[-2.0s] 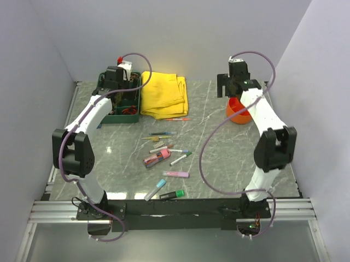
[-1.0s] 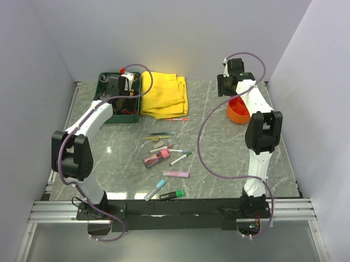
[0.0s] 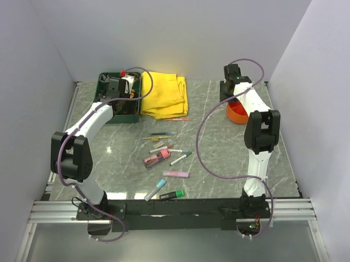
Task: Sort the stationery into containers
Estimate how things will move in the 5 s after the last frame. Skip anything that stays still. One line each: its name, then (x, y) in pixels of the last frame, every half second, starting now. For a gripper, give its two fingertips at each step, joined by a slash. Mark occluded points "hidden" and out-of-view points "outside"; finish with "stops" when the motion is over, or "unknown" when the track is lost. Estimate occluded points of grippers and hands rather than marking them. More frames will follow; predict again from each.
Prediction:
orange round organizer: (241, 109) (240, 108) (219, 116) (214, 120) stops
robot's left gripper: (113, 104)/(130, 109) (115, 104)/(133, 110) (124, 107)/(138, 117) (130, 107)/(139, 122) (133, 106)/(141, 121) (159, 104)/(162, 115) (172, 109)/(174, 119) (122, 103)/(136, 112) (112, 118)/(127, 125) (154, 104)/(161, 116) (179, 108)/(182, 119)
robot's right gripper: (224, 103)/(230, 103) (227, 103)/(227, 103) (208, 117)/(208, 117) (205, 125)/(205, 125) (201, 120)/(207, 113) (209, 109)/(217, 105) (215, 111)/(221, 108) (184, 114)/(189, 103) (183, 116)/(183, 110) (198, 99)/(206, 92) (221, 101)/(231, 97)

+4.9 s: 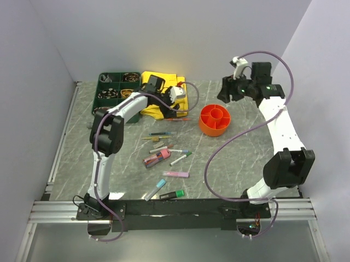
thin orange pen: (178, 119) (178, 119) (178, 119) (178, 119) (178, 119) (178, 120) (177, 122) (186, 99) (202, 95) (211, 99) (210, 106)
robot's left gripper: (173, 105)/(177, 116) (188, 112)/(189, 123) (186, 113)/(187, 123) (186, 116)/(186, 123) (187, 118)/(188, 124) (188, 120)/(188, 125) (188, 123)/(188, 123) (187, 102)/(187, 102) (212, 85)/(212, 85) (221, 89)/(221, 89) (216, 95)/(217, 97)
robot's right gripper: (217, 97)/(227, 93) (224, 107)/(235, 104) (226, 109)/(236, 106) (227, 110)/(237, 108) (227, 109)/(237, 107) (227, 111)/(236, 109) (227, 110)/(236, 109) (232, 103)/(242, 101) (234, 109)/(245, 108) (236, 112)/(246, 111) (235, 113)/(246, 112)

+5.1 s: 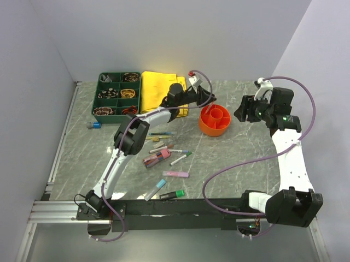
thin blue pen: (162, 133) (162, 133) (162, 133) (162, 133) (162, 132) (162, 131) (177, 110) (203, 97) (213, 102) (210, 108) (211, 107)
robot's left gripper: (214, 96)/(216, 99) (188, 90)/(193, 99) (167, 130)/(168, 137) (166, 126)/(168, 133) (168, 128)/(170, 134) (169, 130)/(170, 131) (186, 109)/(186, 109) (208, 91)/(208, 91) (217, 94)/(217, 94) (213, 99)/(213, 101) (193, 98)/(195, 105)
robot's right gripper: (235, 113)/(246, 112) (234, 112)/(245, 110) (230, 117)/(240, 114) (229, 120)/(239, 118) stops

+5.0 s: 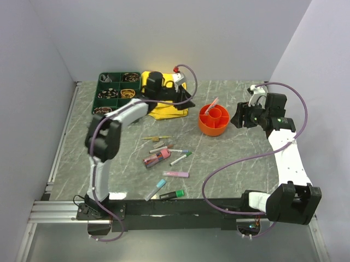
thin yellow pen: (156, 138) (156, 138) (156, 138) (156, 137) (157, 135) (191, 95) (207, 102) (210, 105) stops
robot's left gripper: (193, 98)/(195, 105) (166, 132)/(168, 139) (162, 132)/(165, 139) (164, 133)/(166, 139) (168, 133)/(168, 133) (201, 87)/(201, 87) (214, 94)/(214, 94) (214, 98)/(214, 98) (207, 98)/(208, 103) (180, 101)/(183, 110) (165, 134)/(170, 141)
robot's right gripper: (231, 120)/(242, 118) (227, 123)/(237, 120) (226, 127)/(237, 124) (227, 128)/(238, 124) (227, 128)/(238, 124) (227, 128)/(238, 124) (228, 127)/(239, 124) (228, 127)/(239, 124) (228, 125)/(238, 122) (226, 120)/(236, 117) (223, 121)/(234, 118)

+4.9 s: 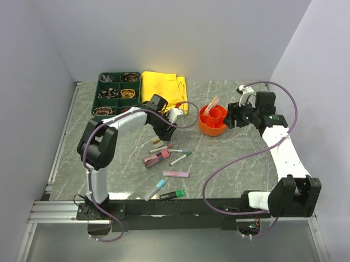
white marker with brown cap: (161, 148) (161, 148) (161, 148) (167, 141) (180, 127) (200, 110) (210, 109) (205, 114) (202, 116) stops
robot's left gripper: (166, 133)/(170, 140) (168, 137)/(171, 143) (167, 142)/(170, 148) (169, 144)/(169, 144) (193, 116)/(193, 116) (210, 103)/(210, 103) (215, 104)/(215, 104) (209, 105)/(209, 107) (192, 106)/(193, 114) (174, 139)/(176, 146) (177, 149)/(178, 156)
robot's right gripper: (223, 121)/(234, 118) (223, 125)/(234, 122) (224, 127)/(234, 123) (224, 127)/(235, 124) (224, 128)/(235, 124) (226, 127)/(237, 124) (227, 130)/(238, 126) (228, 130)/(239, 126) (227, 128)/(238, 124) (225, 130)/(237, 126) (225, 132)/(236, 128)

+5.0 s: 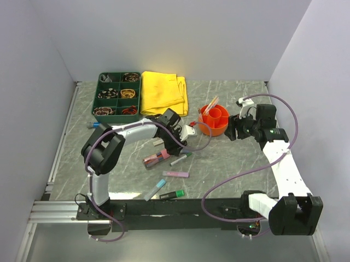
white marker with blue cap: (178, 151) (178, 151) (177, 144) (204, 110) (214, 112) (213, 114) (209, 117) (205, 119) stops
robot's left gripper: (177, 148)/(179, 155) (182, 149)/(182, 152) (184, 143)/(184, 143) (210, 106)/(210, 107) (217, 109)/(217, 109) (217, 112)/(217, 112) (209, 110)/(210, 114) (195, 103)/(196, 109) (186, 143)/(188, 150) (185, 150)/(187, 156) (188, 156)/(188, 156)

